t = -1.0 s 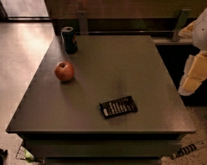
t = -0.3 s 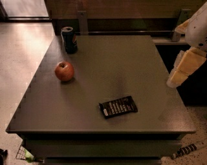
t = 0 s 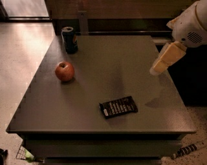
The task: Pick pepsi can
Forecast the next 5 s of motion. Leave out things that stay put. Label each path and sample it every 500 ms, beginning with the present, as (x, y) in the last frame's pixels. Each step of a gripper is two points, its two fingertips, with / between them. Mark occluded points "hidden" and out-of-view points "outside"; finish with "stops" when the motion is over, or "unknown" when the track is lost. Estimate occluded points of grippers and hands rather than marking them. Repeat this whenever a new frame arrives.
robot gripper with yellow fingers: (153, 72)/(168, 25) (126, 48)/(149, 10) (106, 35)/(132, 1) (96, 35)/(122, 4) (86, 36)/(112, 7) (78, 37)/(102, 11) (71, 38)/(94, 16) (64, 43)/(85, 23) (57, 46)/(78, 28) (59, 41)/(68, 31) (59, 39)/(63, 33)

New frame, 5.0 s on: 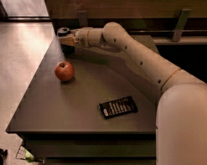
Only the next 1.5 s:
blue Pepsi can: (66, 41) (65, 41) (67, 36) (69, 28)
robot gripper with yellow fingers: (59, 39)/(63, 33) (58, 39)/(62, 33) (59, 34)/(63, 28) (62, 26)/(66, 19)

